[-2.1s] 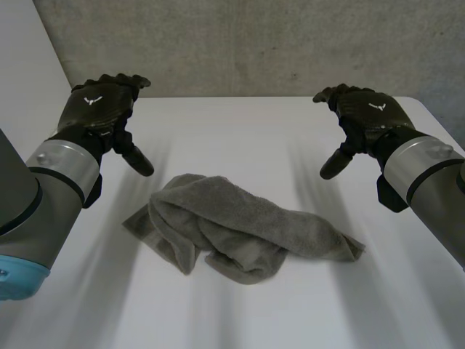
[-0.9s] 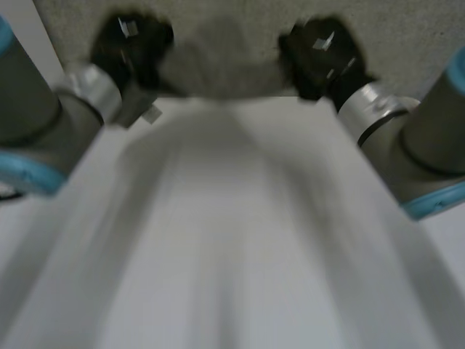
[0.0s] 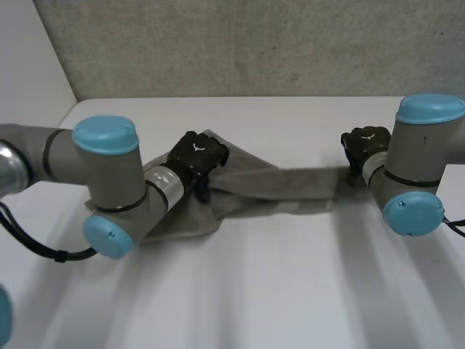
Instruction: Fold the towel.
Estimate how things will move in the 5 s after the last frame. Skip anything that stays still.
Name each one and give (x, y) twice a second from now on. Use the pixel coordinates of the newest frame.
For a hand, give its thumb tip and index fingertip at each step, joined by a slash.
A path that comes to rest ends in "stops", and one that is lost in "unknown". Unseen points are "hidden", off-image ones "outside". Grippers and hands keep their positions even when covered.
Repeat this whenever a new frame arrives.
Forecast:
gray towel: (208, 190) (209, 189) (209, 189) (223, 183) (226, 185) (208, 151) (186, 124) (213, 181) (214, 180) (205, 156) (200, 139)
left hand: (205, 198)/(222, 163) (153, 188)/(177, 125) (122, 266)/(147, 214) (167, 204)/(181, 181) (185, 195)/(198, 173) (146, 121)/(153, 104) (142, 86)/(148, 68) (139, 188)/(147, 175) (143, 181)/(150, 168) (137, 145)/(144, 131) (128, 126)/(137, 107)
right hand: (352, 178)/(346, 154) (335, 185)/(317, 140) (299, 256)/(278, 219) (258, 251)/(238, 194) (208, 216)/(218, 185) (241, 130)/(226, 108) (227, 87)/(204, 60) (253, 193)/(240, 176) (263, 186)/(254, 172) (252, 159)/(239, 141) (244, 147)/(224, 121)

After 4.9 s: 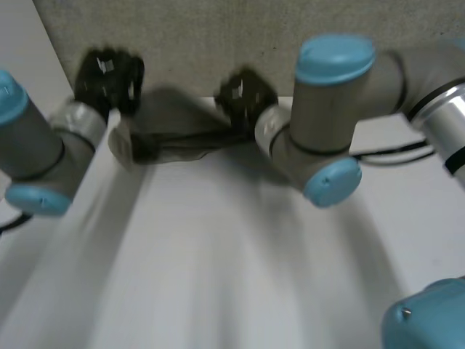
gray towel: (197, 132) (211, 169) (214, 169) (219, 166) (225, 163) (230, 160) (237, 143) (228, 164) (151, 104) (124, 87) (113, 87)
left hand: (129, 110)/(137, 95) (123, 190)/(141, 156) (138, 218)/(164, 155) (143, 213)/(166, 155) (149, 209)/(169, 155) (161, 201)/(173, 164) (131, 136)/(140, 116) (105, 139)/(118, 121) outside outside outside
right hand: (239, 134)/(222, 111) (262, 201)/(235, 159) (315, 173)/(291, 137) (322, 163)/(304, 136) (328, 153)/(317, 135) (338, 150)/(332, 138) (354, 124)/(345, 116) (364, 125)/(347, 109) outside outside outside

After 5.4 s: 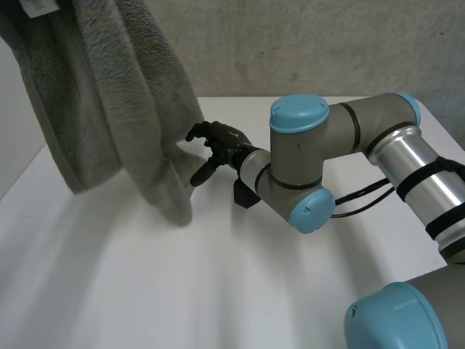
gray towel: (105, 87) (114, 127) (124, 167) (114, 168) (136, 136) (182, 118) (211, 162) (220, 185) (221, 186) (226, 173) (217, 99)
left hand: outside outside (61, 29)/(68, 16) (49, 41)/(55, 18) (46, 35)/(54, 14) (76, 43)/(88, 22) (107, 150)/(120, 129) (114, 204)/(129, 184) (113, 206)/(129, 185) (110, 197)/(125, 176) outside
right hand: (195, 182)/(188, 138) (222, 162)/(214, 138) (249, 143)/(240, 138) (176, 251)/(163, 204) (224, 144)/(210, 105) (263, 69)/(241, 34) (287, 172)/(253, 129) (295, 193)/(249, 152) (250, 199)/(223, 177) (272, 153)/(255, 139) outside

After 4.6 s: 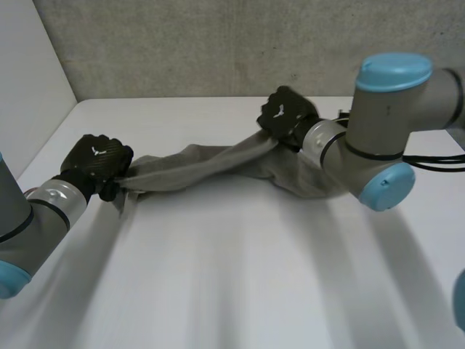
gray towel: (227, 170) (214, 81) (218, 109) (227, 156) (231, 166) (236, 170) (243, 152) (250, 134) (257, 155) (248, 91) (230, 104)
left hand: (110, 195)/(124, 173) outside (127, 157)/(144, 131) (122, 164)/(138, 138) (113, 176)/(129, 150) (103, 181)/(119, 156) (94, 162)/(108, 139) (85, 142)/(97, 121) (73, 121)/(84, 100) (84, 27)/(90, 9) (90, 100)/(97, 86)
right hand: (280, 141)/(264, 127) outside (294, 161)/(281, 143) (305, 177)/(290, 155) (325, 203)/(305, 175) (345, 213)/(322, 180) (366, 160)/(345, 128) (387, 107)/(369, 75) (397, 103)/(373, 72) (383, 7)/(370, 0) (357, 86)/(340, 58)

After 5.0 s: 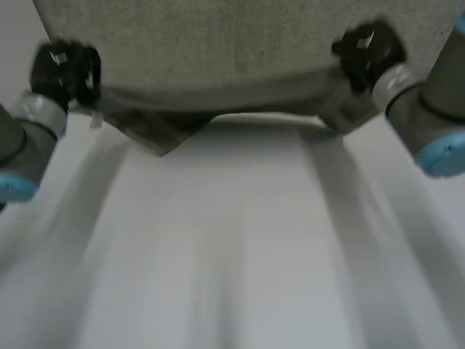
gray towel: (230, 104) (244, 144) (257, 185) (260, 193) (261, 193) (262, 192) (261, 192) (261, 193) (260, 192) (260, 190) (268, 178)
left hand: (90, 100)/(97, 86) (116, 158)/(130, 120) (142, 216)/(164, 154) (153, 235)/(177, 172) (161, 245)/(184, 187) (166, 243)/(188, 199) (168, 231)/(186, 207) (168, 239)/(187, 215) (168, 232)/(182, 216) (163, 220)/(177, 204) (132, 155)/(140, 142)
right hand: (357, 86)/(340, 58) (369, 124)/(348, 96) (381, 162)/(356, 133) (381, 174)/(358, 148) (377, 180)/(359, 157) (375, 185)/(359, 163) (373, 188)/(357, 167) (370, 191)/(353, 170) (368, 194)/(351, 172) (367, 192)/(350, 171) (403, 166)/(382, 147)

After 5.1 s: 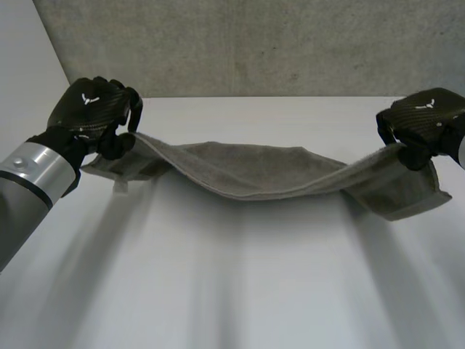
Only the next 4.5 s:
gray towel: (270, 175) (272, 177) (270, 173) (269, 170) (268, 174) (267, 174) (267, 174) (274, 176) (285, 180) (296, 183)
left hand: (126, 142)/(132, 129) (145, 149)/(155, 133) (164, 143)/(173, 126) (168, 143)/(177, 125) (171, 154)/(184, 124) (162, 155)/(183, 95) (158, 180)/(177, 127) (154, 193)/(171, 149) (144, 187)/(162, 142) (134, 181)/(152, 135)
right hand: (411, 161)/(389, 142) (389, 156)/(365, 134) (362, 155)/(347, 140) (363, 143)/(349, 126) (359, 152)/(340, 130) (370, 161)/(347, 118) (375, 195)/(360, 156) (376, 195)/(366, 163) (378, 161)/(368, 134) (381, 128)/(371, 104)

